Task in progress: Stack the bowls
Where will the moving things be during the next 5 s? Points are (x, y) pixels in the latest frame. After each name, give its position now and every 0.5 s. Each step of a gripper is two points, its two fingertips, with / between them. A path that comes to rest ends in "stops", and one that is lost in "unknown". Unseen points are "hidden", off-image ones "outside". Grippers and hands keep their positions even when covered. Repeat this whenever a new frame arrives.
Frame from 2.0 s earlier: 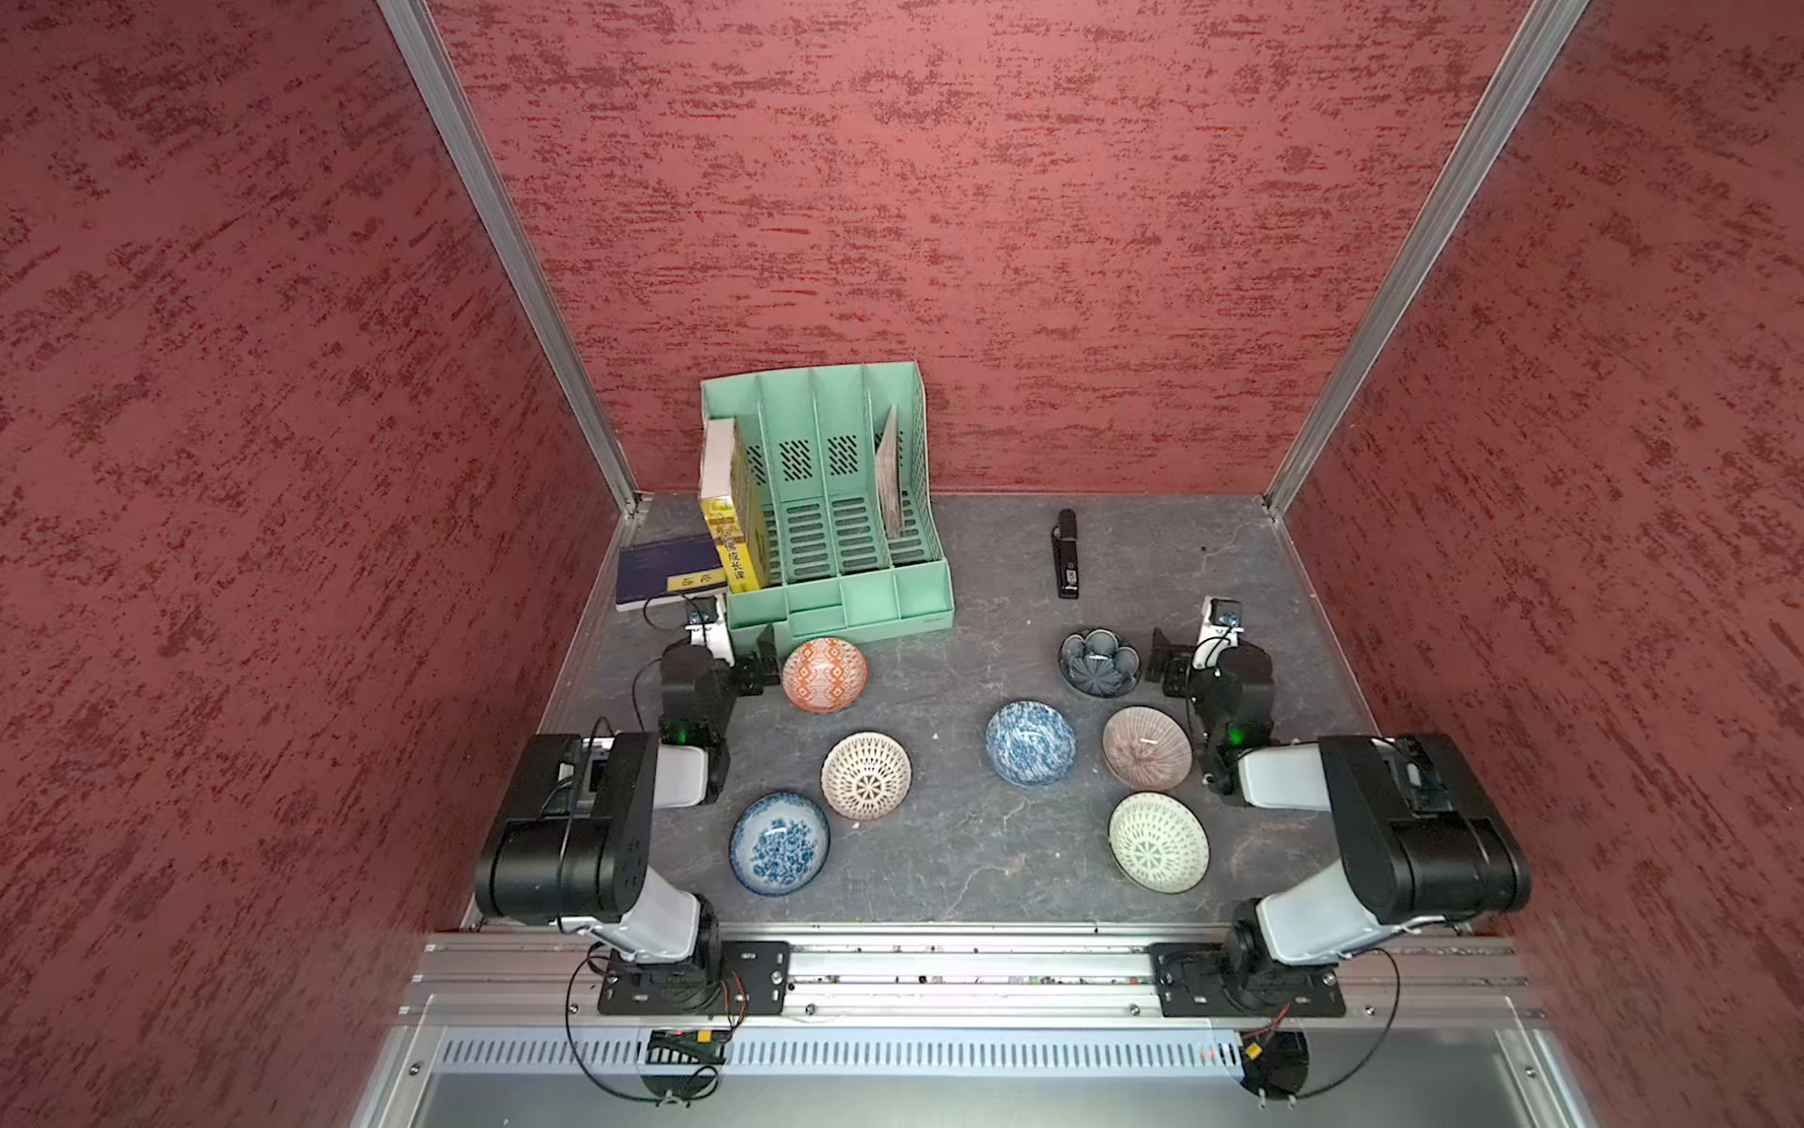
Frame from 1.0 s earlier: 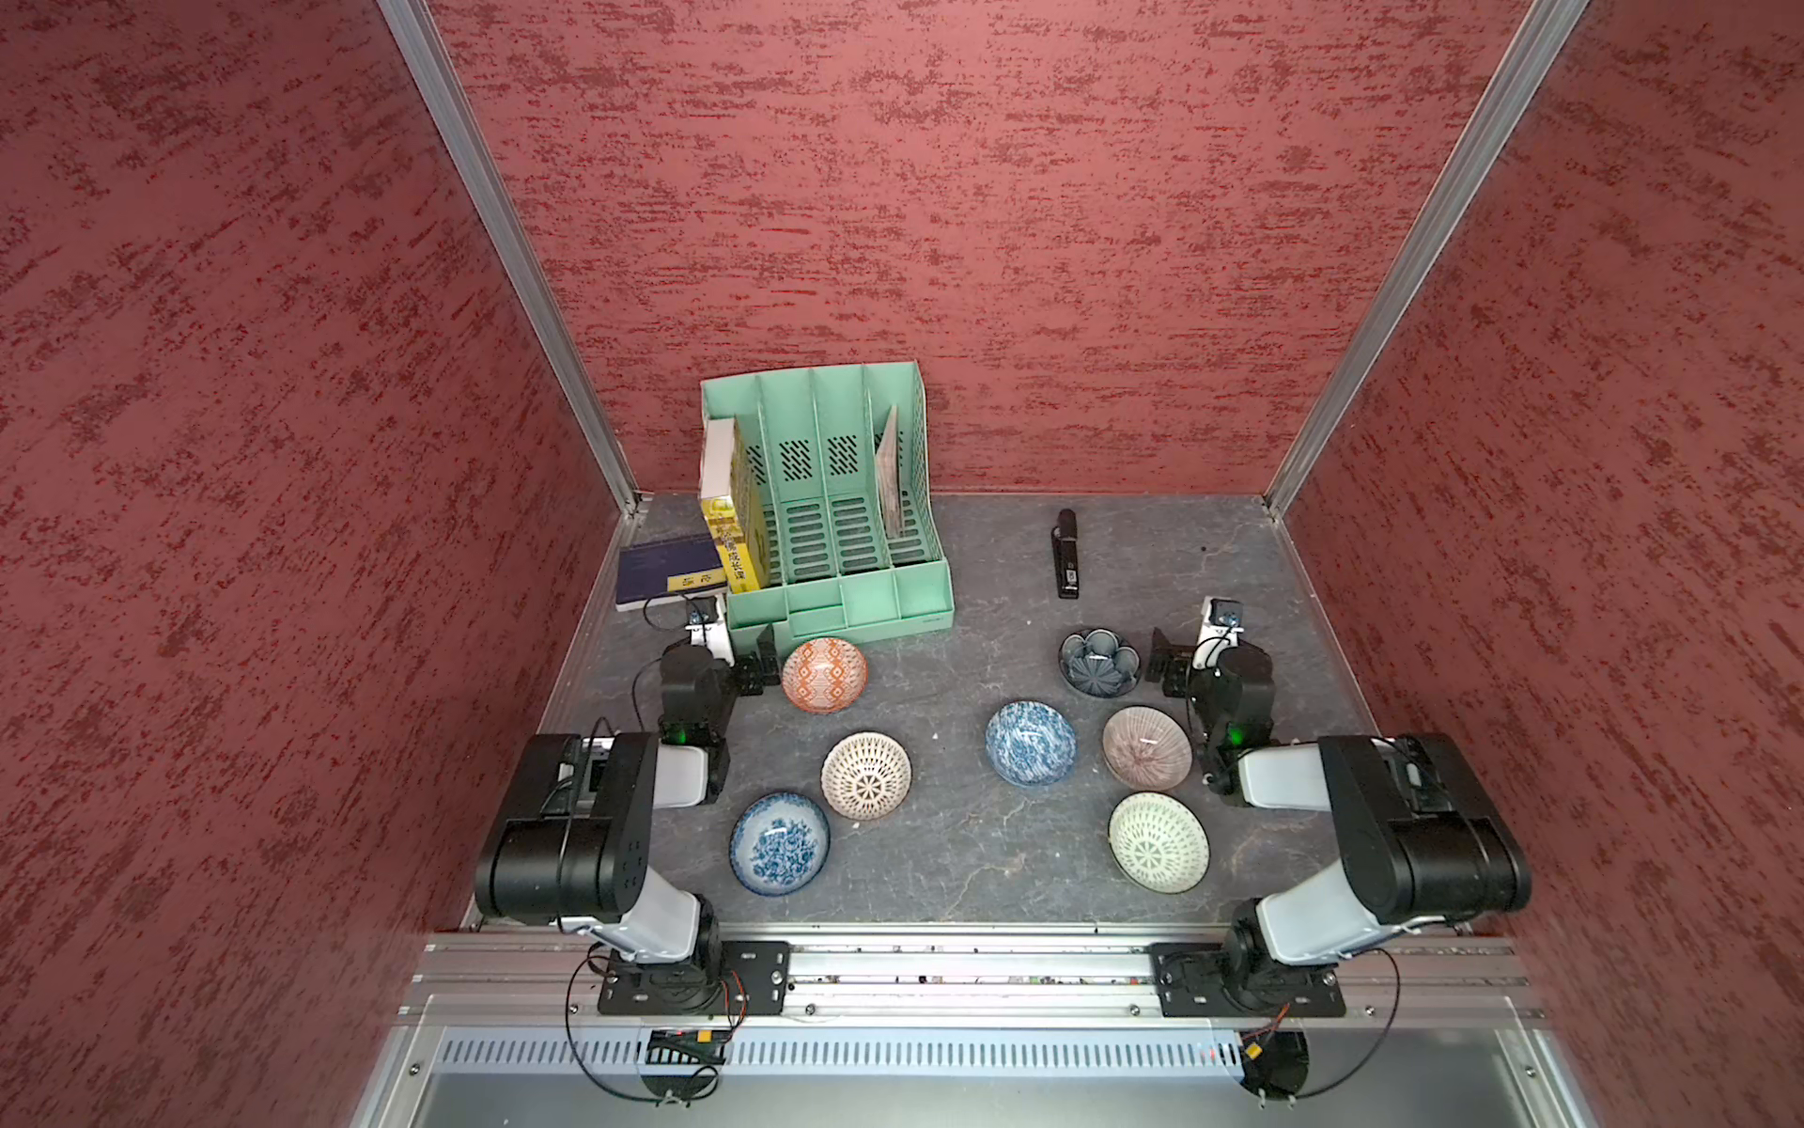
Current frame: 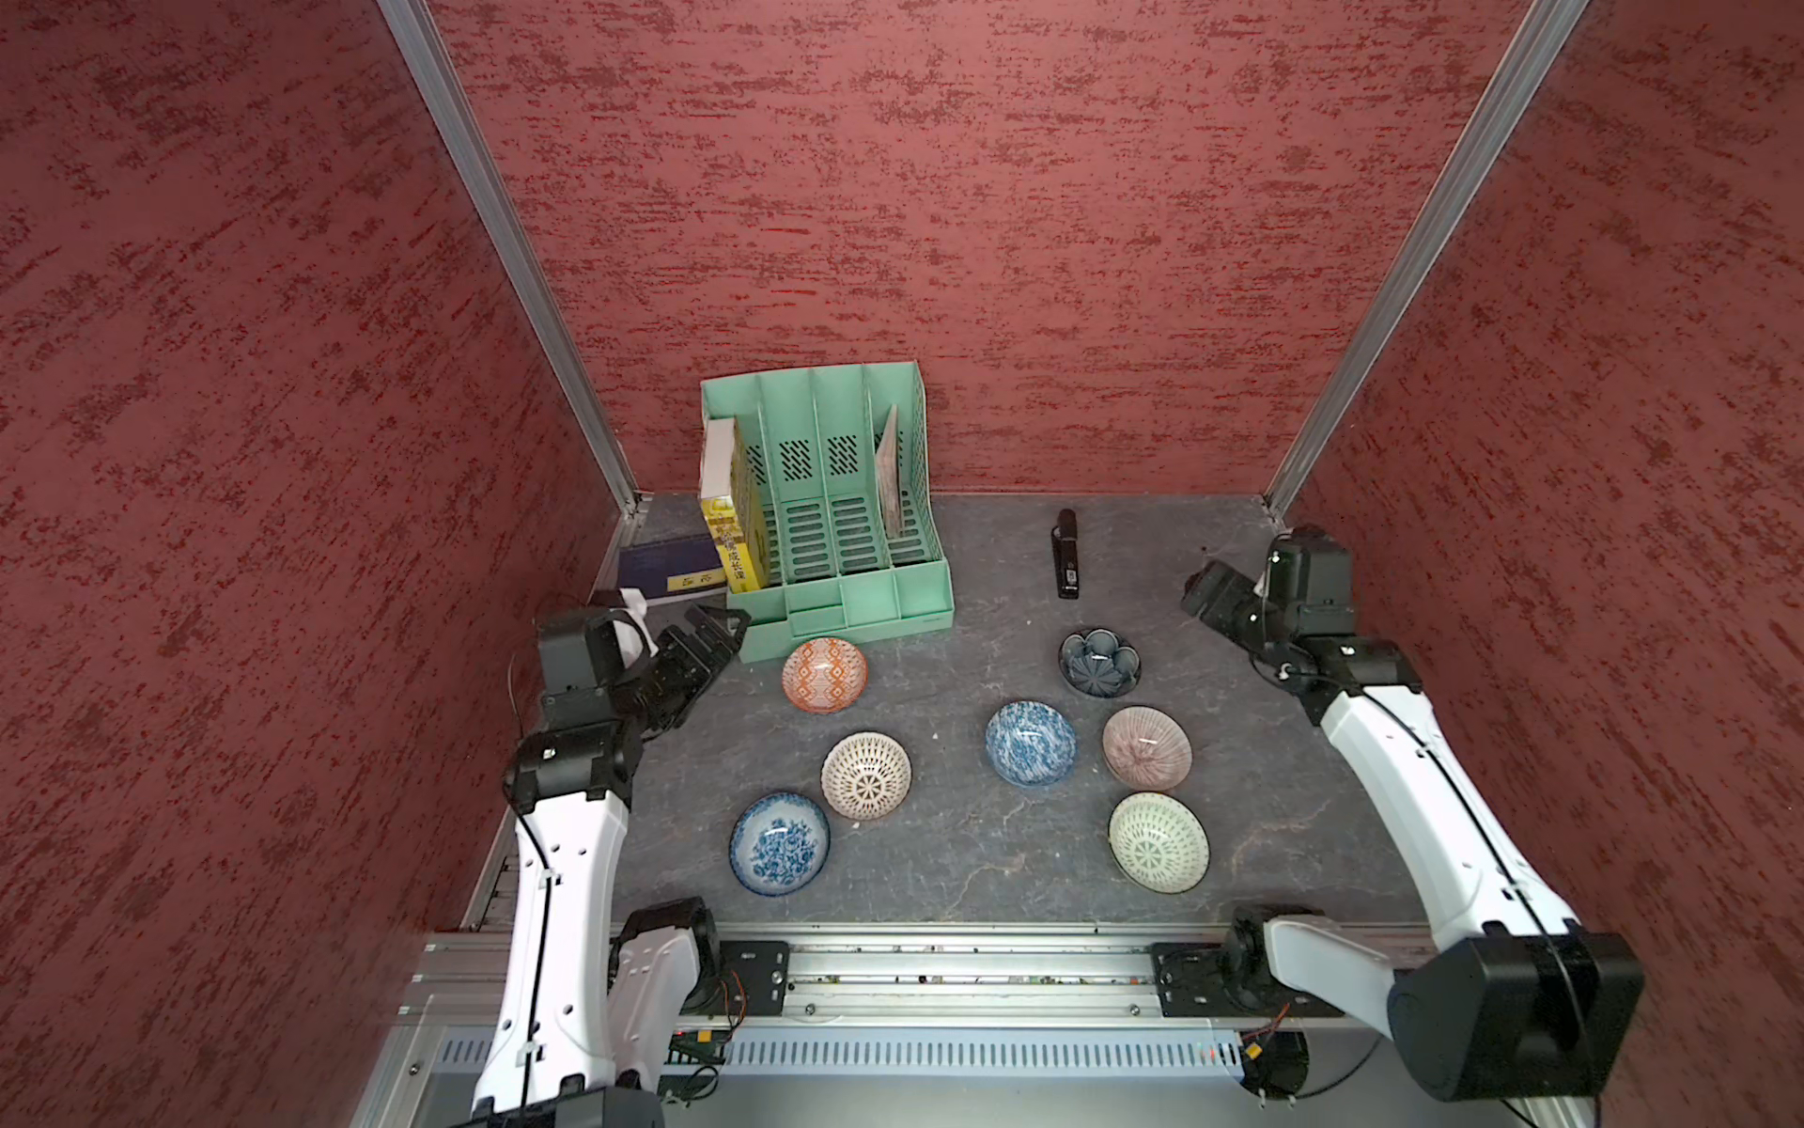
pink patterned bowl: (1144, 747) (1144, 747) (1144, 747) (1144, 747) (1142, 747) (1139, 743) (1145, 694) (1077, 675) (1017, 689) (971, 710) (930, 728)
robot's left gripper: (708, 666)/(746, 616) (734, 752)/(766, 698) (740, 760)/(765, 719) (742, 758)/(766, 722) (744, 756)/(766, 723) (746, 755)/(767, 724) (748, 750)/(769, 718) (770, 714)/(798, 690) (822, 701)/(855, 685) (859, 717)/(880, 712) (880, 732)/(894, 730)
robot's right gripper: (1191, 580)/(1249, 618) (1167, 735)/(1214, 770) (1173, 754)/(1196, 772) (1170, 761)/(1190, 776) (1173, 762)/(1185, 771) (1173, 765)/(1177, 768) (1184, 722)/(1189, 726) (1127, 688)/(1132, 690) (1011, 703)/(1015, 704) (974, 718)/(980, 718) (971, 725)/(976, 724)

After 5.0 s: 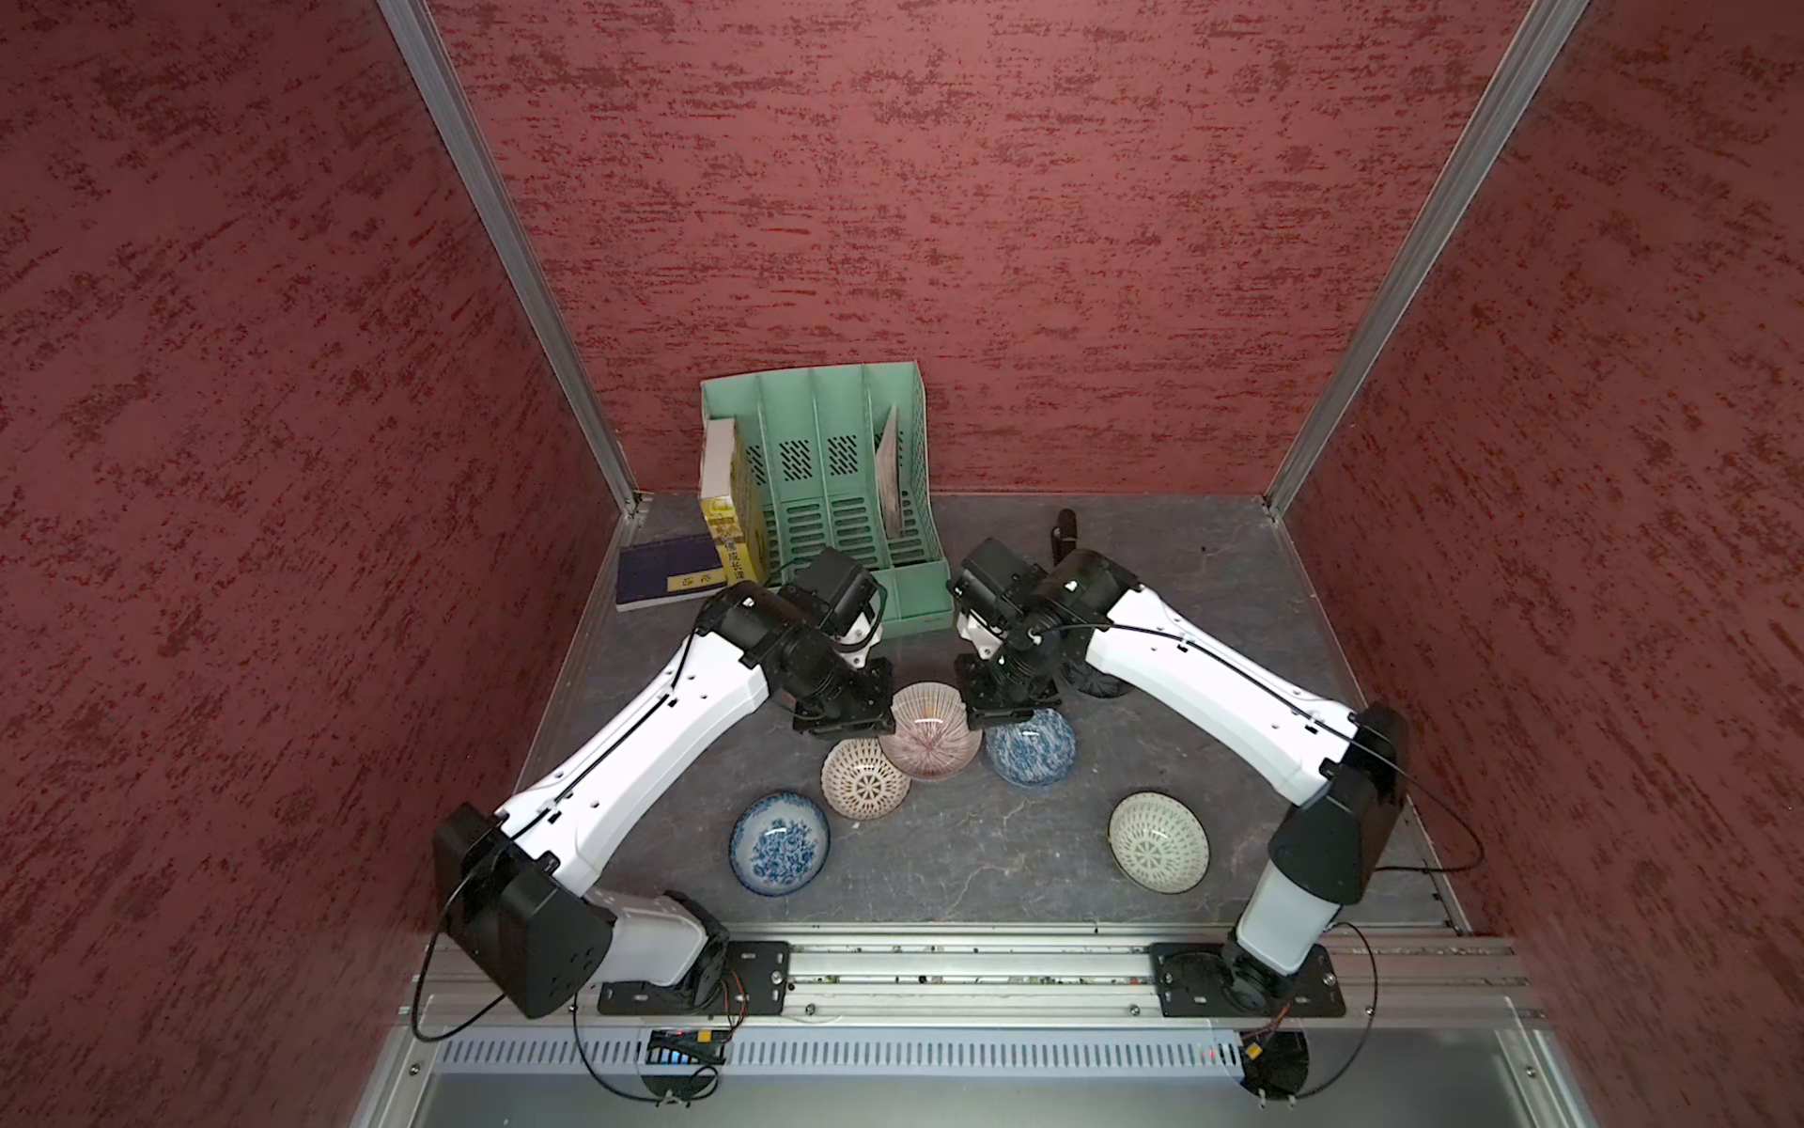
pink patterned bowl: (930, 728) (927, 728) (919, 733) (882, 740) (871, 753) stops
robot's left gripper: (880, 731)/(893, 730) (881, 734)/(888, 733) (872, 737)/(876, 737) (835, 749)/(839, 748) (827, 761)/(831, 760) stops
robot's right gripper: (971, 725)/(976, 724) (970, 725)/(975, 725) (942, 725)/(988, 721) (962, 690)/(1012, 687) (965, 693)/(1013, 691) (965, 701)/(1011, 699) stops

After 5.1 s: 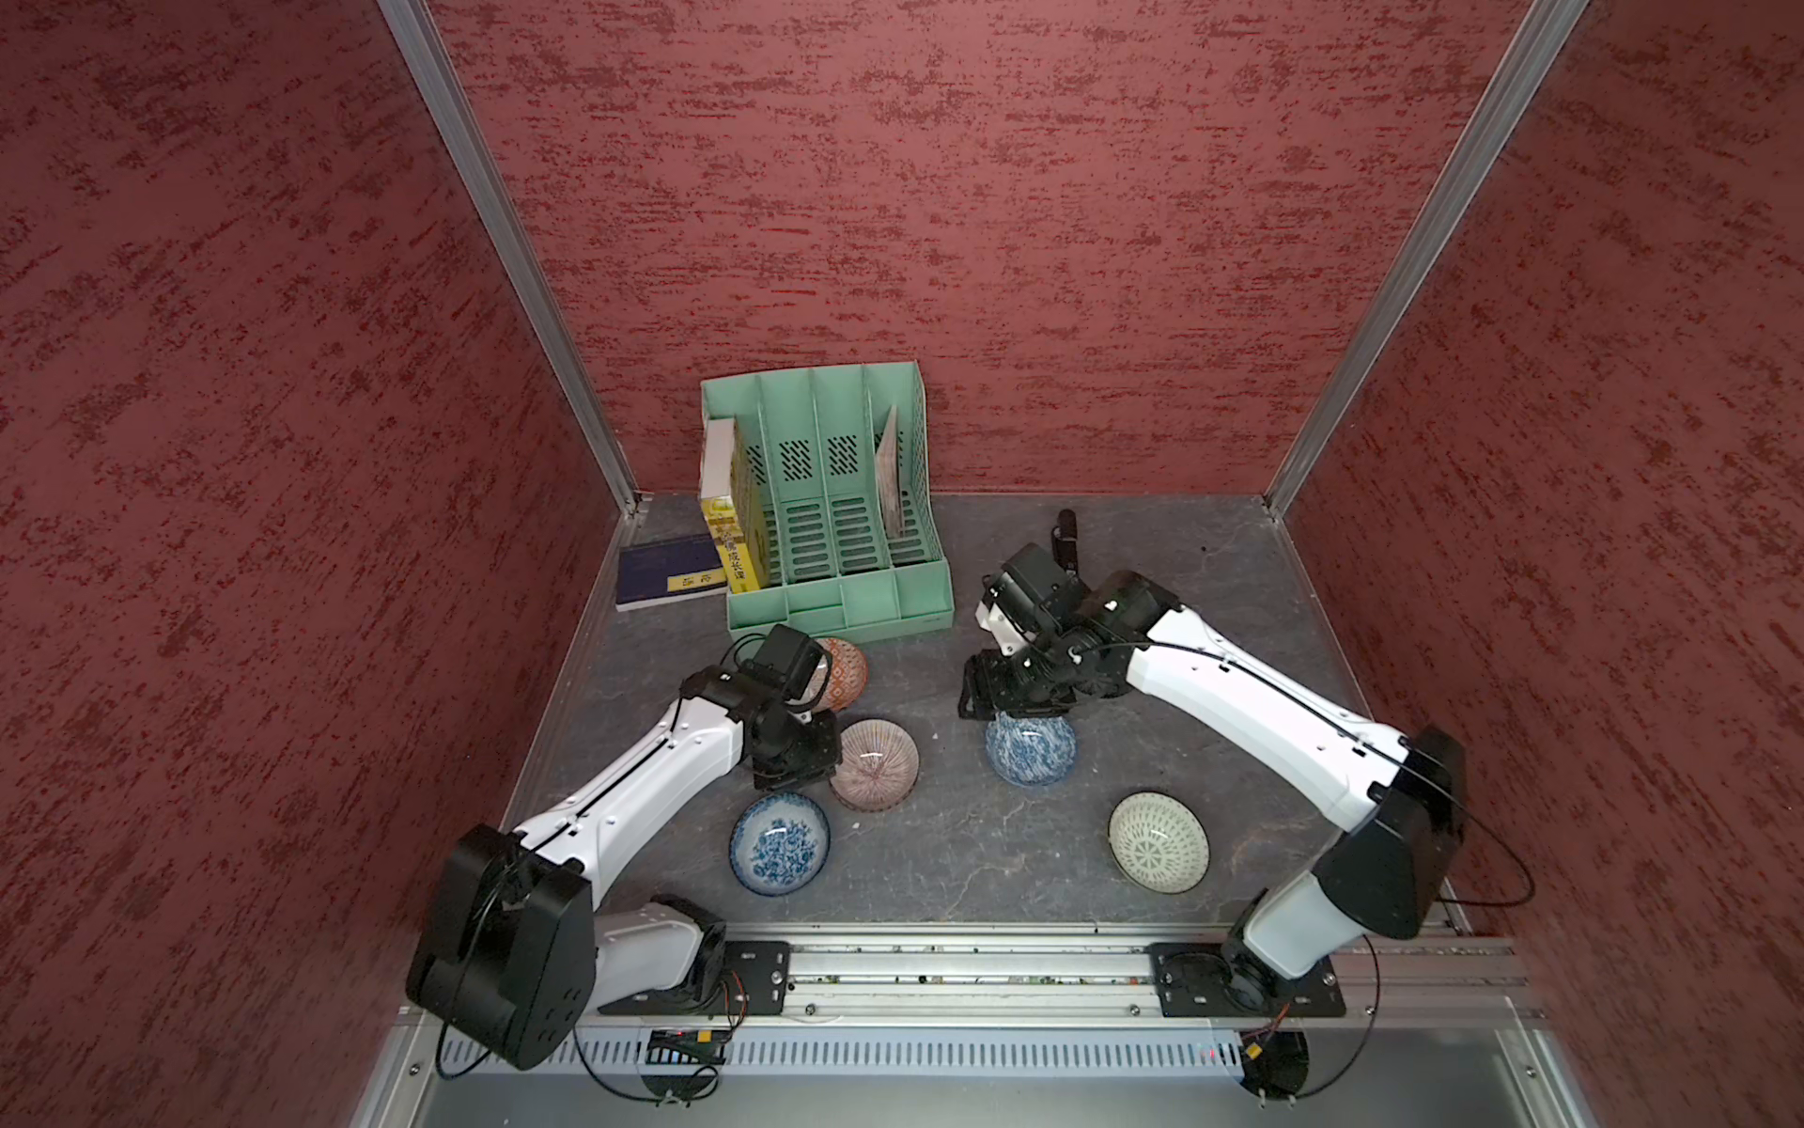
pale green patterned bowl: (1159, 840) (1159, 840) (1159, 840) (1159, 840) (1158, 840) (1155, 840) (1142, 832) (1116, 763) (1072, 708) (950, 708) (917, 715)
robot's left gripper: (829, 774)/(834, 772) (803, 773)/(846, 757) (758, 755)/(828, 724) (756, 755)/(819, 726) (761, 757)/(818, 730) (761, 754)/(816, 729) (759, 753)/(814, 728) (774, 757)/(827, 733) (798, 727)/(846, 708) (829, 714)/(874, 700) (849, 732)/(877, 725)
robot's right gripper: (962, 711)/(1006, 709) (984, 699)/(1029, 700) (1134, 729)/(1178, 747) (1184, 825)/(1232, 857) (1188, 864)/(1224, 889) (1180, 870)/(1203, 887) (1182, 865)/(1188, 870) (1177, 798)/(1182, 801) (1117, 721)/(1122, 723) (994, 713)/(999, 714) (954, 718)/(959, 719)

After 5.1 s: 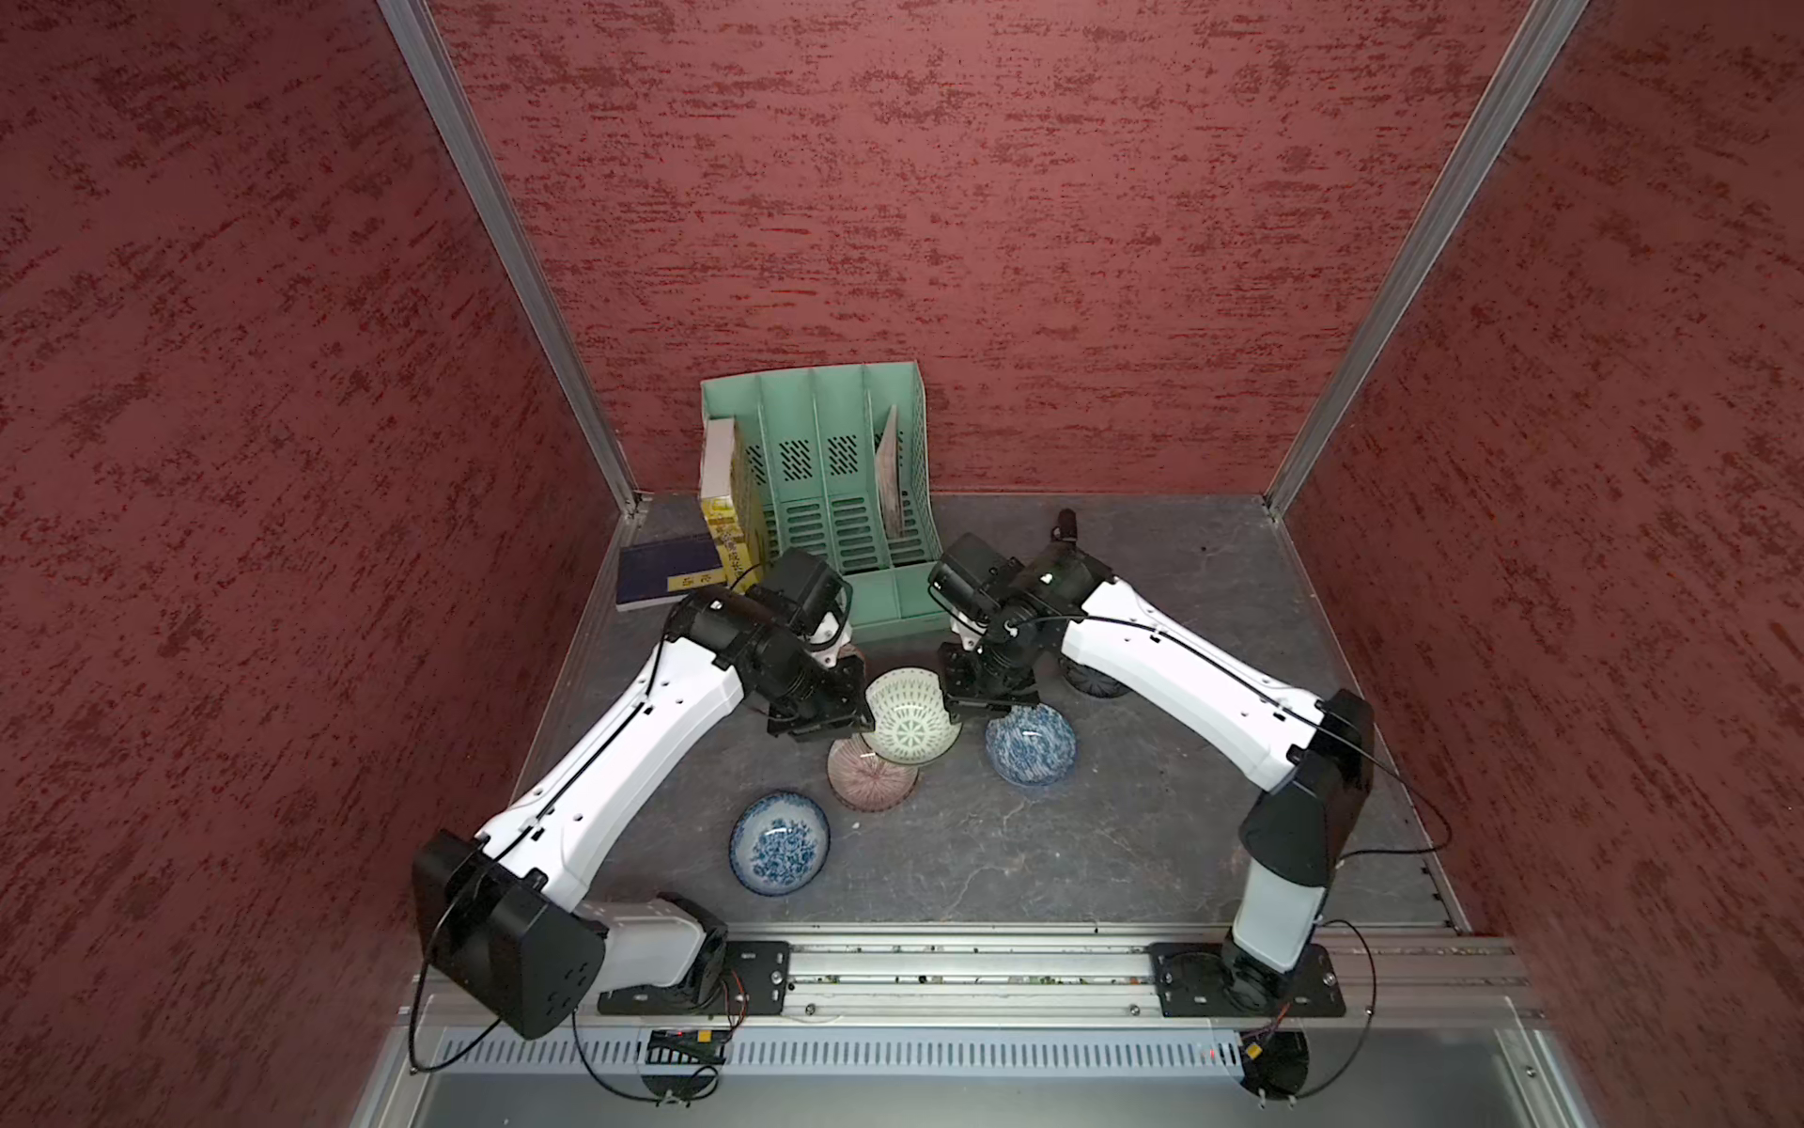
pale green patterned bowl: (910, 716) (906, 725) (902, 730) (881, 749) stops
robot's left gripper: (851, 732)/(873, 727) (853, 731)/(863, 729) (855, 735)/(857, 734) (830, 757)/(833, 756) (831, 760)/(834, 759) (831, 763)/(833, 762) (831, 767)/(833, 766) (829, 770)/(842, 765) (821, 766)/(842, 759) (806, 749)/(830, 740) (801, 748)/(825, 738)
robot's right gripper: (952, 719)/(958, 719) (949, 724)/(954, 724) (936, 726)/(961, 727) (940, 699)/(988, 701) (950, 702)/(997, 704) (946, 699)/(992, 702) (942, 696)/(988, 699) (939, 696)/(985, 699) (972, 669)/(1018, 674) (1108, 663)/(1150, 679) (1121, 667)/(1148, 679)

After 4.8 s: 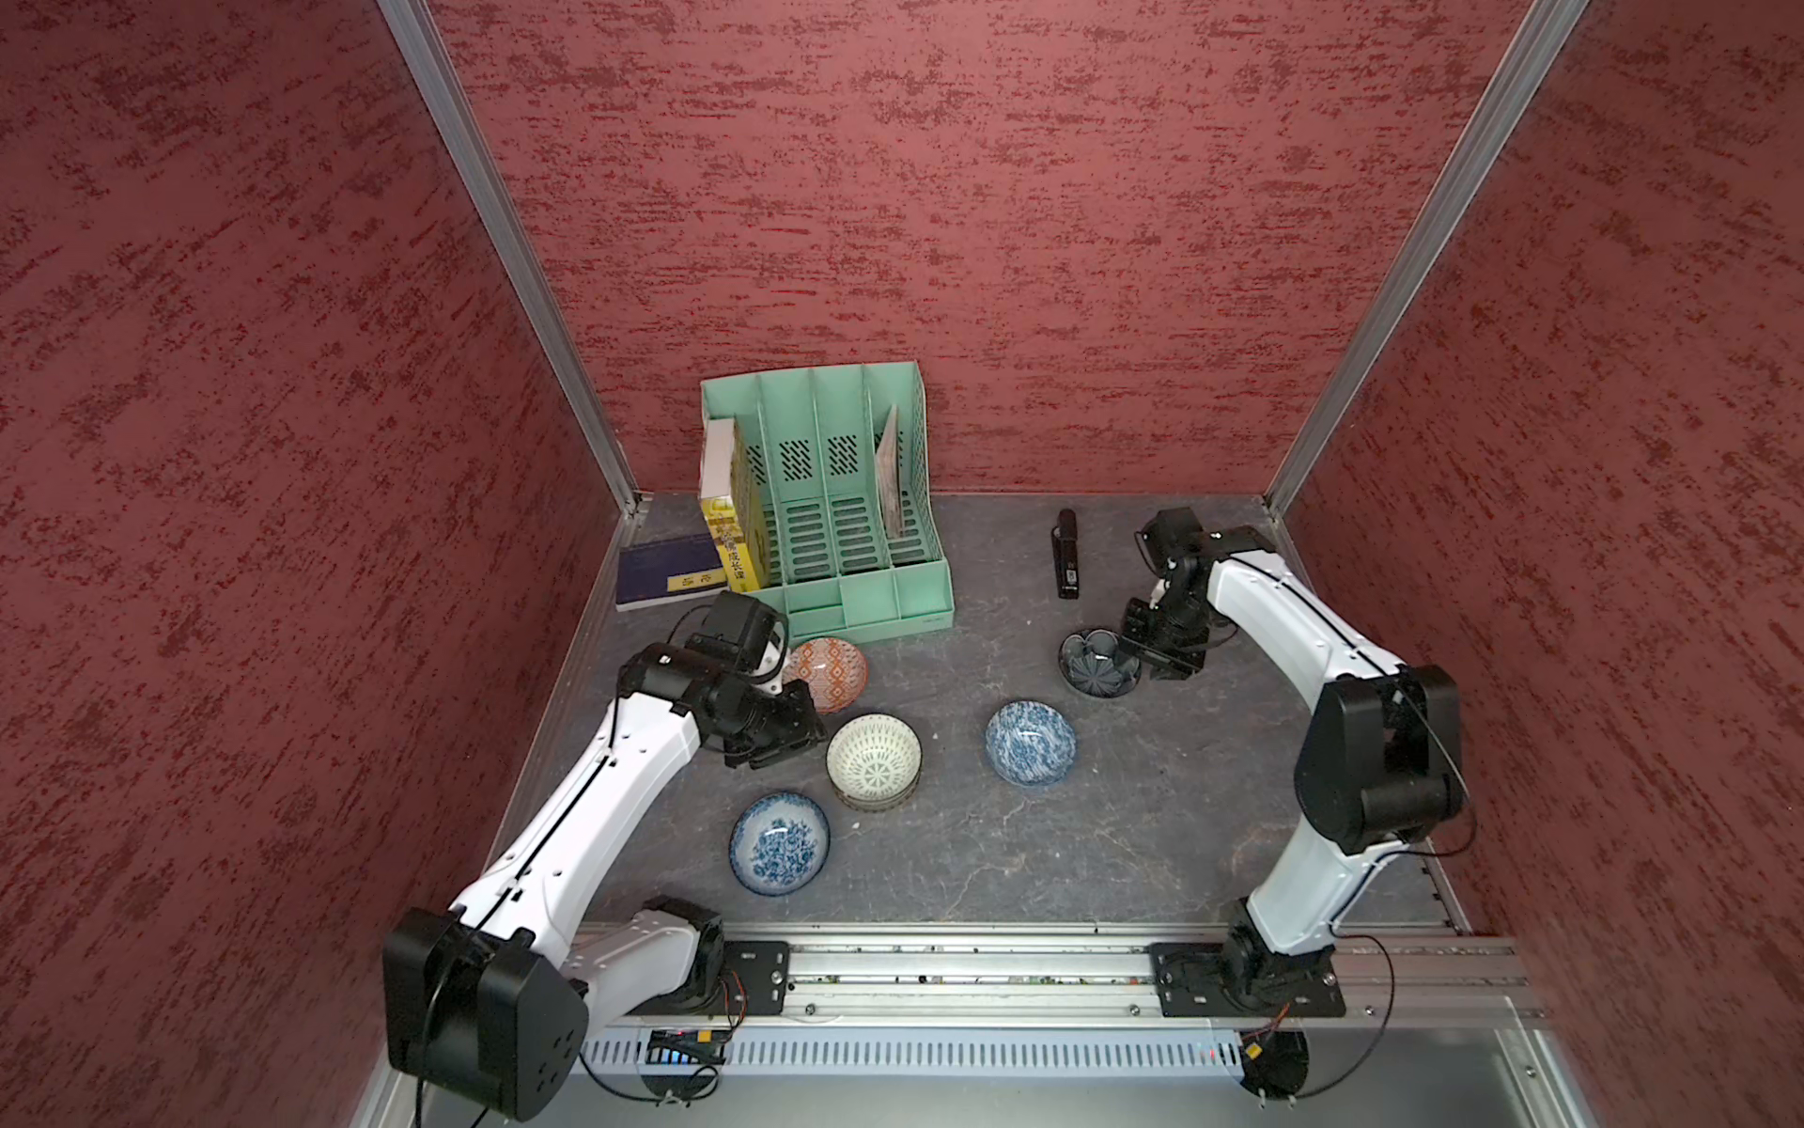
dark blue petal-pattern bowl: (1099, 663) (1099, 663) (1099, 663) (1095, 659) (1089, 647) (1035, 658) (967, 690) (930, 716) (922, 719) stops
robot's left gripper: (802, 748)/(826, 738) (799, 748)/(824, 738) (796, 749)/(820, 739) (795, 749)/(819, 739) (796, 736)/(827, 723) (809, 715)/(842, 700) (837, 707)/(869, 697) (859, 718)/(883, 712) (867, 727)/(883, 724) stops
robot's right gripper: (1121, 662)/(1152, 676) (1124, 674)/(1147, 684) (1127, 683)/(1137, 688) (1127, 680)/(1132, 683) (1126, 663)/(1132, 666) (1072, 672)/(1077, 673) (1004, 697)/(1011, 697) (970, 717)/(976, 716) (962, 721)/(968, 720) stops

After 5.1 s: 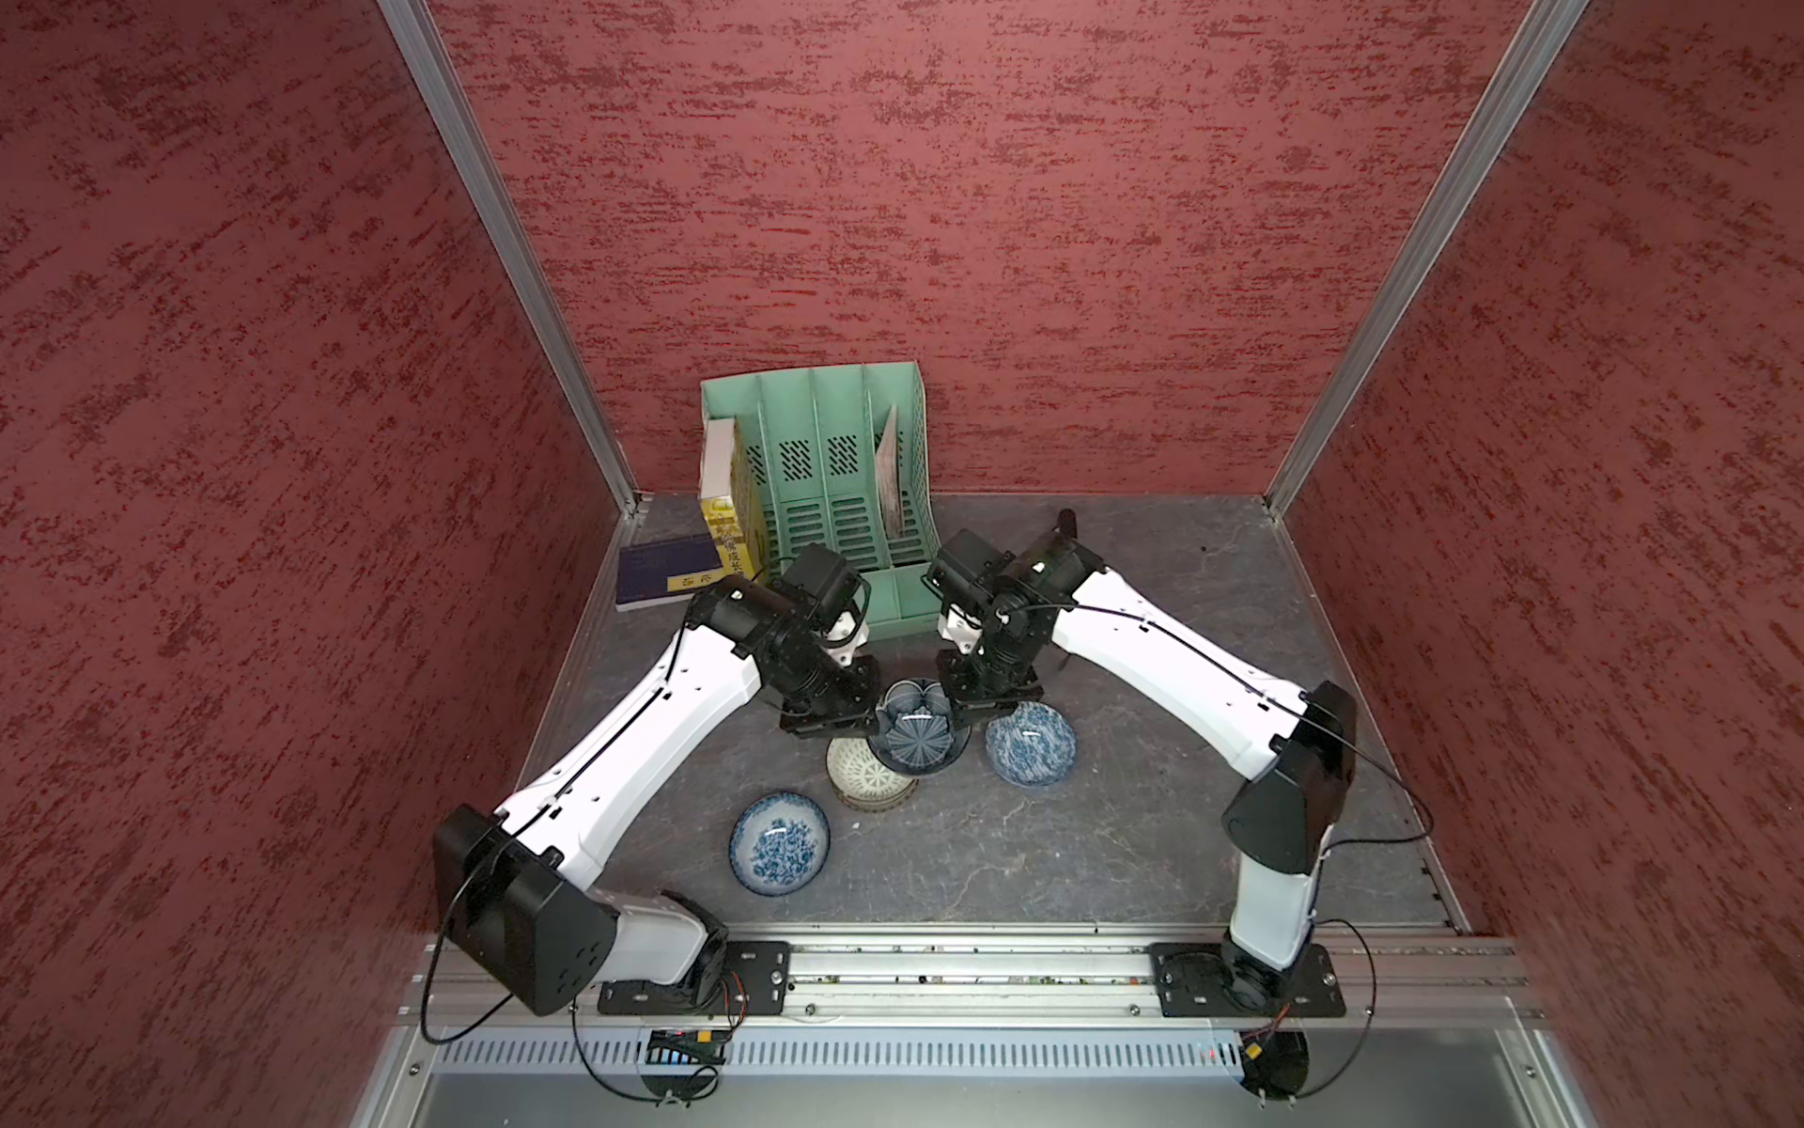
dark blue petal-pattern bowl: (916, 725) (896, 733) (874, 745) stops
robot's left gripper: (871, 731)/(876, 730) (849, 736)/(853, 735) (828, 753)/(832, 751) (830, 759)/(834, 758) (831, 761)/(835, 759) (832, 765)/(836, 764) (826, 768)/(849, 760) (809, 749)/(844, 736) (778, 770)/(813, 753) (781, 710)/(800, 699) (780, 701)/(794, 693)
robot's right gripper: (957, 725)/(963, 724) (933, 712)/(980, 707) (940, 709)/(988, 704) stops

